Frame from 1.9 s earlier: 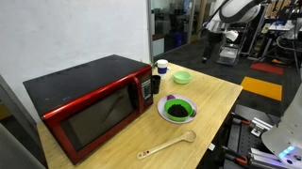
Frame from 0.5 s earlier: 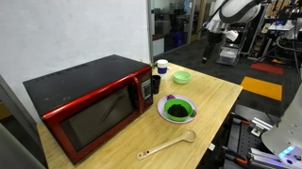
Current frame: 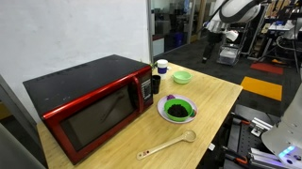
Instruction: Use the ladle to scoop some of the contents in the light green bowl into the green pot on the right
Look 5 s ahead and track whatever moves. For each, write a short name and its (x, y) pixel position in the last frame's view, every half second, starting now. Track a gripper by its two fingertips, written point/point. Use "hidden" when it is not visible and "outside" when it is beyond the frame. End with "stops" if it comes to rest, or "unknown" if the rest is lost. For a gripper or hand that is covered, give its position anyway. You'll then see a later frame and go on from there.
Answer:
gripper: (207, 59)/(204, 63) (207, 59)/(204, 63) (207, 59)/(204, 63) (194, 70)/(194, 73) (186, 86)/(195, 92) (193, 111)/(215, 122) (189, 134)/(213, 152) (174, 143)/(193, 159) (161, 132)/(174, 146) (161, 129)/(173, 142) (161, 129)/(173, 142)

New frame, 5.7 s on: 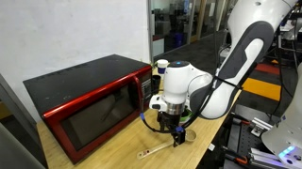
beige ladle: (168, 144) (168, 144) (168, 144) (168, 144) (168, 144) (168, 144) (168, 147) (166, 146) (164, 144) (159, 137) (153, 130)
gripper: (162, 131)/(175, 145) (166, 134)/(179, 148) (166, 131)/(179, 146) (166, 134)/(179, 149) (167, 137)/(179, 152) (168, 140)/(176, 149) (170, 144)/(173, 148) (169, 144)/(172, 148) (166, 141)/(169, 145) (161, 136)/(164, 139) (156, 127)/(159, 130)

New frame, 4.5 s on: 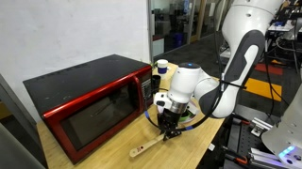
beige ladle: (159, 138) (153, 130) (147, 128) (143, 119) (147, 106) (152, 98) (158, 97) (161, 96) (162, 97) (164, 101) (165, 103)
gripper: (162, 136)/(164, 140) (156, 127)/(159, 130) (150, 125)/(153, 128) (146, 117)/(149, 120) (149, 105)/(152, 108) (154, 98)/(157, 100) (160, 98)/(163, 100) (162, 97)/(164, 99) (162, 99)/(165, 101) (165, 104)/(167, 105) (165, 106)/(167, 107)

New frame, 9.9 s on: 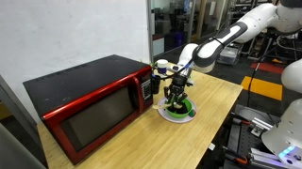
beige ladle: (168, 106) (170, 108) (172, 110) (175, 112) (179, 115) (182, 113) (183, 107) (183, 103) (184, 99) stops
gripper: (167, 106)/(171, 108) (168, 109)/(172, 110) (170, 111)/(173, 113) (172, 112)/(176, 114) (177, 114)/(180, 116) (181, 112)/(184, 114) (182, 106)/(185, 108) (183, 102)/(186, 104) (184, 98)/(187, 100) stops

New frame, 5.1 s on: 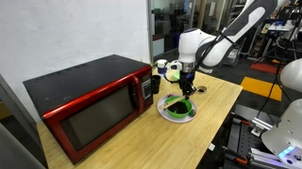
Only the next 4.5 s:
beige ladle: (184, 97) (185, 88) (191, 76) (198, 69) (197, 67) (192, 66) (189, 64) (187, 64) (185, 65) (184, 66)
gripper: (184, 96)/(186, 98) (185, 86)/(187, 88) (190, 75)/(191, 76) (198, 68)/(198, 70) (197, 66)/(196, 68) (190, 67)/(189, 68) (187, 63)/(186, 65) (187, 64)/(186, 65) (185, 65)/(184, 66) (184, 66)/(183, 67)

